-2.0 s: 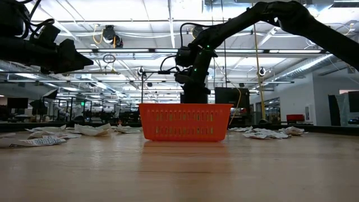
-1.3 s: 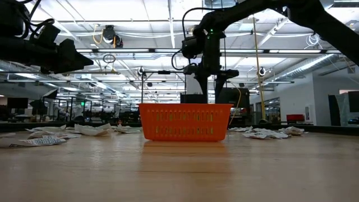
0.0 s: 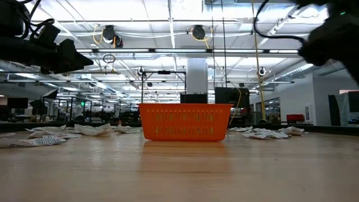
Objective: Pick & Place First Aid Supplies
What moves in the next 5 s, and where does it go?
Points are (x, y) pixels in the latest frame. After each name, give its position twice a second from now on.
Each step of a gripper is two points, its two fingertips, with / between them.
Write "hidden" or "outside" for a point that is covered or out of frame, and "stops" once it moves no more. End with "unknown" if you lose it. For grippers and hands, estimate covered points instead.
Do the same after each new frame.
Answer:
white first aid packet: hidden hidden hidden hidden hidden (305, 95) (280, 100) (231, 101) hidden hidden hidden
robot's right gripper: outside outside outside outside outside (318, 90)/(318, 90) (292, 98)/(292, 98) (230, 103)/(230, 103) (190, 107)/(190, 107) (183, 106)/(185, 107) (199, 97)/(206, 98)

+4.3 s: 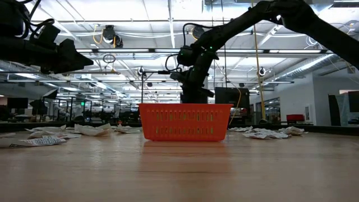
robot's right gripper: (184, 106)/(184, 106) (186, 100)/(192, 102) (218, 99)/(225, 100) (253, 104)/(262, 105) (298, 98)/(309, 99) outside outside outside outside outside outside

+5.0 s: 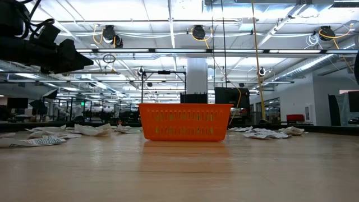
printed first aid packet: hidden hidden hidden (320, 96) (292, 103) (238, 104) hidden hidden hidden hidden hidden
robot's right gripper: outside outside outside (324, 91)/(324, 91) (295, 97)/(295, 97) (244, 102)/(244, 102) (194, 105)/(194, 105) (188, 110)/(188, 110) (189, 100)/(197, 101) (216, 95)/(228, 94) (258, 98)/(274, 97)

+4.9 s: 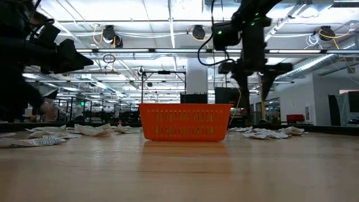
robot's right gripper: (247, 98)/(263, 97) (311, 93)/(336, 91) outside outside outside outside outside (330, 86)/(331, 86) (240, 95)/(241, 95) (196, 102)/(196, 102) (186, 111)/(187, 111)

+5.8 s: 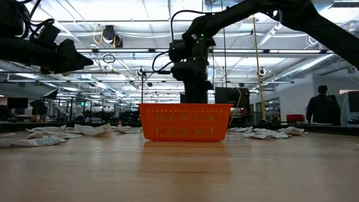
white first aid packet: hidden hidden hidden hidden hidden hidden (358, 145) (322, 96) (271, 81) (218, 96) hidden
robot's right gripper: (192, 102)/(197, 105) (204, 95)/(207, 96) (257, 87)/(254, 90) (323, 80)/(308, 85) outside/(356, 107) outside outside (322, 89)/(322, 89) (261, 81)/(261, 81) (209, 96)/(209, 96) (199, 115)/(199, 115)

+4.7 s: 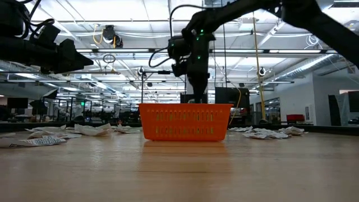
crumpled first aid packet: (292, 130) (292, 130) (292, 130) (292, 130) (292, 130) (292, 130) (292, 130) (292, 127) (289, 115) (263, 102) (212, 101)
robot's right gripper: (200, 103)/(200, 103) (195, 115)/(195, 115) (193, 112)/(196, 111) (199, 110)/(208, 109) (224, 101)/(235, 102) (267, 103)/(277, 101) (279, 119)/(290, 117) (286, 125)/(293, 123) (293, 107)/(294, 106) (265, 96)/(265, 96) (213, 100)/(213, 100)

